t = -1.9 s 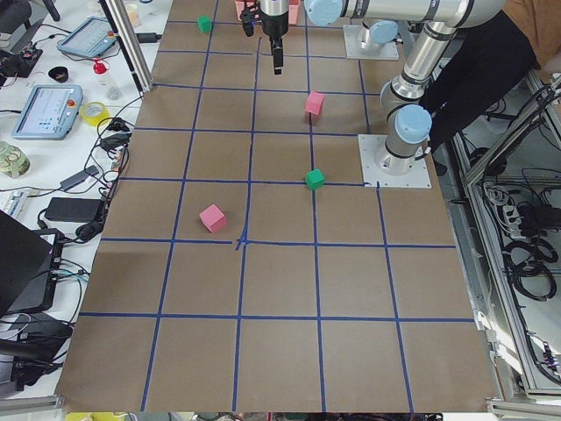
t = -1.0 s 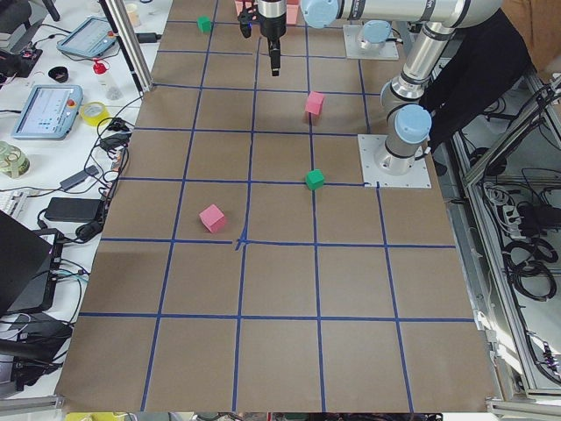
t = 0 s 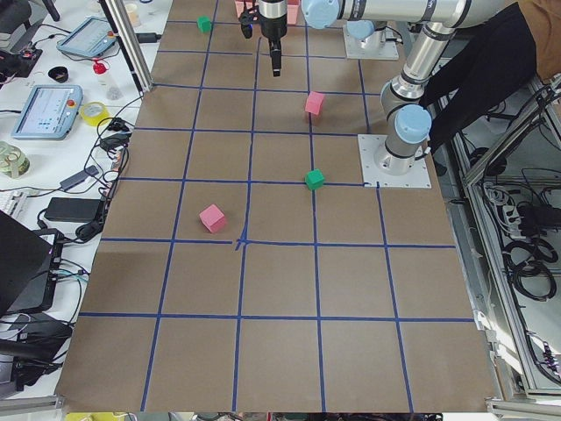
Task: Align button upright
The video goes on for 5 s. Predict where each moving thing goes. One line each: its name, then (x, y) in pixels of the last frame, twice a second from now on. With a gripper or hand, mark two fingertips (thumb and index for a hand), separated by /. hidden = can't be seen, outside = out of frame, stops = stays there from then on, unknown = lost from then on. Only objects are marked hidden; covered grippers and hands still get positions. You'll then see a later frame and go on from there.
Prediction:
robot's left gripper: (277, 77)/(275, 59) (277, 77)/(275, 59) (277, 77)/(275, 59) (278, 77)/(275, 59) (278, 77)/(275, 60) (278, 78)/(276, 60) (278, 79)/(275, 62) (278, 79)/(276, 62) (280, 79)/(278, 62) (297, 79)/(294, 62) (309, 85)/(306, 68)
robot's right gripper: outside outside (266, 2)/outside (267, 4)/outside (267, 8)/outside (267, 12)/(268, 3) (270, 14)/(270, 8) (269, 8)/(269, 4) outside outside (241, 31)/(242, 26)

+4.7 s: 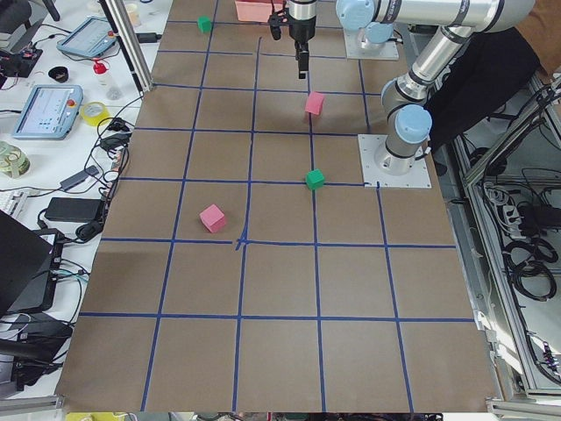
yellow-capped push button: hidden hidden (250, 74) (252, 82) (253, 89) stops
human hand: outside outside outside outside outside outside outside outside (507, 50)/(512, 55) (459, 84)/(465, 92) (457, 152)/(463, 161)
robot's left gripper: (303, 80)/(299, 63) (311, 87)/(307, 71) (303, 98)/(301, 81) (301, 101)/(300, 85) (297, 101)/(297, 85) (292, 99)/(293, 83) (289, 95)/(291, 79) (287, 94)/(288, 78) (279, 95)/(281, 79) (272, 96)/(275, 81) (267, 98)/(271, 84)
robot's right gripper: (244, 2)/outside (242, 51)/(243, 45) (249, 83)/(249, 77) (252, 93)/(252, 88) (254, 96)/(253, 90) (254, 92)/(253, 80) (249, 53)/(248, 40) outside outside stops

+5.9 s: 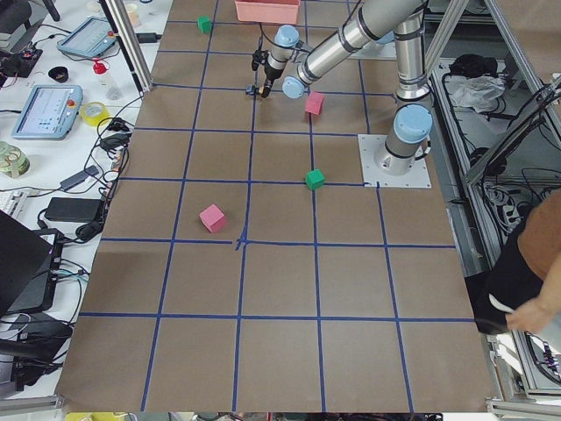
yellow-capped push button: (255, 90) (255, 90) (255, 90) (259, 88) (262, 85) (266, 82) hidden hidden hidden hidden hidden
robot's left gripper: (264, 97)/(268, 84) (261, 99)/(265, 85) (261, 98)/(264, 88) (265, 95)/(267, 89) (269, 85)/(269, 79) (277, 80)/(274, 74) (284, 70)/(278, 64) (283, 70)/(276, 65) (283, 74)/(276, 70) stops

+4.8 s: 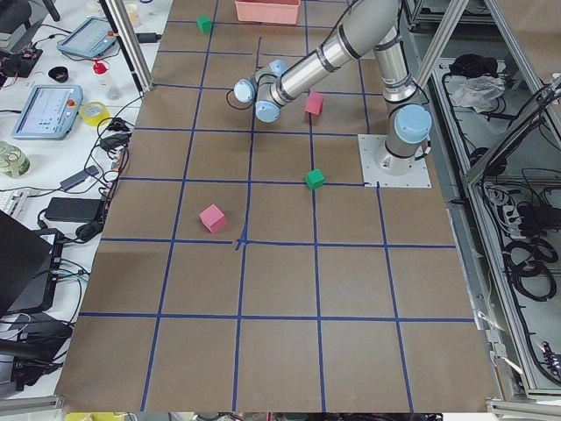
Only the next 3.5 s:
robot's left gripper: (283, 76)/(276, 72) (283, 77)/(275, 73) (284, 82)/(269, 74) (274, 83)/(257, 73) (258, 85)/(241, 71) (256, 103)/(246, 85) (261, 91)/(255, 72) (266, 88)/(264, 69)

